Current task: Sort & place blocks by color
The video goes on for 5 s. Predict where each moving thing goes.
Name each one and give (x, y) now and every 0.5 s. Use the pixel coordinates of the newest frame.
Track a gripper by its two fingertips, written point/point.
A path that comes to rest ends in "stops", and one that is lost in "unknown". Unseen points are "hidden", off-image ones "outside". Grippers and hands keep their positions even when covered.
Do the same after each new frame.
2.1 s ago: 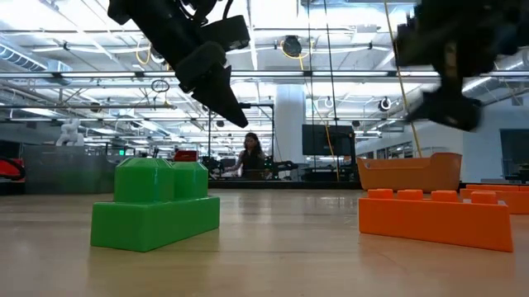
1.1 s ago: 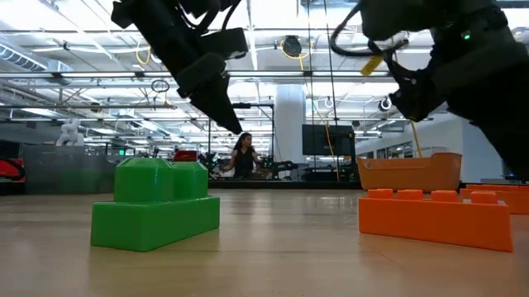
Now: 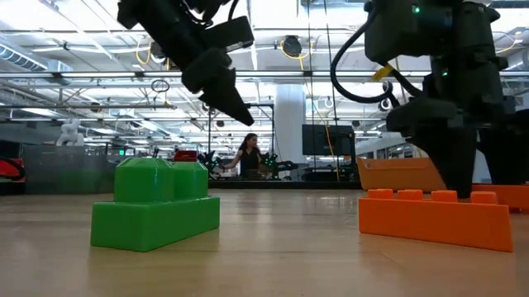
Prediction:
orange toy block: (502, 200) (508, 199) (485, 194) (407, 159) (393, 135) (397, 139) hidden hidden hidden hidden hidden
robot's left gripper: (250, 121)/(251, 123) (250, 122)/(250, 126) (239, 132)/(240, 135) (235, 134)/(236, 138) (232, 136)/(233, 140) (228, 139)/(229, 142) (223, 142)/(223, 145) (220, 143)/(223, 146) (220, 143)/(223, 146) (216, 145)/(219, 147) (208, 147)/(208, 150)
robot's right gripper: (468, 192)/(508, 189) (519, 193)/outside (471, 188)/(474, 185) (380, 142)/(385, 140) (384, 135)/(390, 134) (387, 138)/(396, 135) (376, 138)/(394, 139) (374, 128)/(383, 139) (389, 117)/(386, 142) (408, 111)/(391, 136) (442, 147)/(427, 173)

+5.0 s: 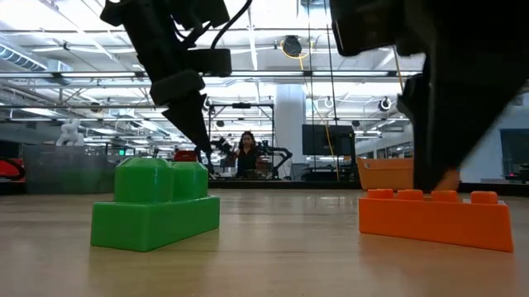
orange toy block: (436, 219) (423, 210) (369, 168) (388, 147) (407, 133) (416, 145) hidden hidden hidden hidden hidden
robot's left gripper: (208, 147)/(208, 150) (209, 147)/(210, 150) (209, 147)/(209, 150) (208, 147)/(207, 151) (212, 145)/(212, 149) (217, 143)/(217, 147) (217, 143)/(217, 147) (218, 143)/(218, 146) (227, 140)/(227, 140) (243, 109)/(238, 97) (227, 57)/(211, 26)
robot's right gripper: (442, 147)/(427, 173) (441, 214)/(423, 198) (382, 165)/(379, 158) (368, 112)/(371, 108) (409, 137)/(414, 134) (413, 145)/(420, 140) (408, 148)/(422, 139) (402, 130)/(414, 137) (440, 69)/(424, 104) outside/(489, 134) outside

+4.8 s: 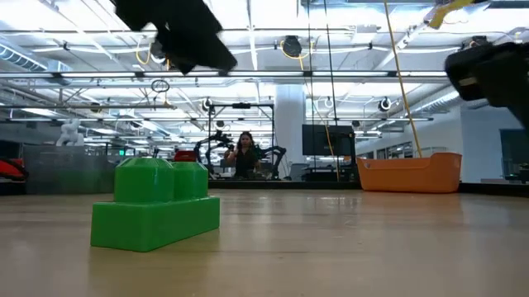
blue toy block: hidden hidden hidden hidden (320, 121) (279, 81) (270, 68) (214, 62) (145, 58) (76, 53) hidden
robot's left gripper: (233, 67)/(217, 38) (238, 54)/(229, 28) (238, 57)/(230, 32) (246, 50)/(241, 25) (262, 33)/(248, 46) (260, 45)/(241, 68) (285, 44)/(270, 73) (266, 55)/(261, 65) (205, 57)/(203, 60) (92, 54)/(86, 45) outside
robot's right gripper: outside outside outside (510, 168)/(472, 161) (353, 125)/(342, 128) (305, 87)/(298, 96) (299, 78)/(292, 88) (295, 72)/(286, 85) (282, 91)/(281, 100) (307, 128)/(304, 134) (308, 124)/(306, 133)

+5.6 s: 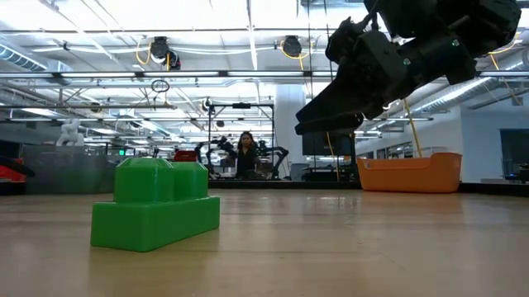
green toy block: (155, 206) (155, 206) (155, 206) (155, 206) (155, 206) (155, 206) (155, 206) (155, 188) (155, 158) (155, 128) (144, 103)
robot's left gripper: outside outside (123, 72)/(116, 34) (152, 130)/(161, 97) (184, 148)/(186, 116) (183, 136)/(132, 144) (197, 124)/(116, 157) (209, 173)/(122, 218) (208, 205)/(168, 228) (187, 146)/(174, 154) (149, 108)/(150, 111)
robot's right gripper: (304, 116)/(303, 128) (301, 110)/(299, 121) (306, 118)/(301, 125) (312, 131)/(308, 138) (313, 131)/(309, 139) (312, 130)/(307, 136) (314, 132)/(309, 138) (313, 131)/(308, 137) (314, 133)/(310, 140) (314, 133)/(310, 140) (313, 128)/(309, 137)

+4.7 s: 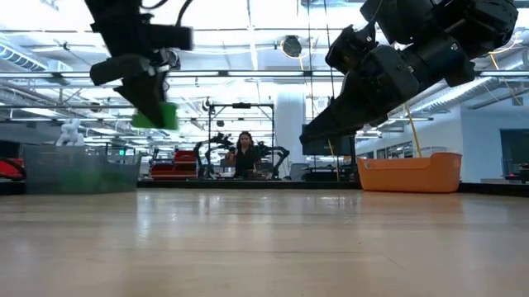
green toy block: (155, 116) (136, 100) (115, 107) (103, 112) (88, 120) (81, 162) (80, 172) stops
robot's left gripper: (168, 121)/(164, 126) (140, 106)/(143, 108) (119, 113)/(123, 116) (107, 117)/(111, 119) (92, 124)/(97, 126) (84, 138)/(88, 141) (86, 135)/(90, 141) (164, 104)/(169, 97) (226, 78)/(224, 57) (239, 62)/(237, 47) (223, 92)/(223, 82)
robot's right gripper: (311, 129)/(308, 137) (315, 129)/(310, 137) (311, 123)/(307, 132) (308, 117)/(304, 127) (308, 117)/(304, 127) (307, 115)/(303, 126) (307, 116)/(303, 126) (303, 118)/(302, 128) (306, 124)/(305, 133) (305, 104)/(308, 113) (371, 162)/(380, 159)

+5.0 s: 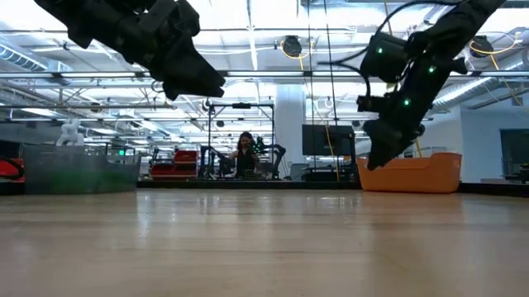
robot's left gripper: (223, 92)/(223, 82) (217, 91)/(215, 80) (211, 103)/(210, 94) (155, 156)/(162, 157) (134, 160)/(142, 164) (116, 161)/(123, 167) (173, 146)/(178, 149) (233, 76)/(231, 63) (238, 59)/(238, 46) (183, 41)/(183, 40) (143, 67)/(143, 67)
robot's right gripper: (371, 162)/(380, 159) (379, 166)/(390, 162) (381, 166)/(391, 162) (346, 127)/(355, 128) (340, 120)/(348, 123) (340, 120)/(348, 123) (339, 118)/(347, 122) (329, 78)/(327, 91) (314, 32)/(312, 49) (359, 37)/(359, 38) (393, 79)/(393, 79)

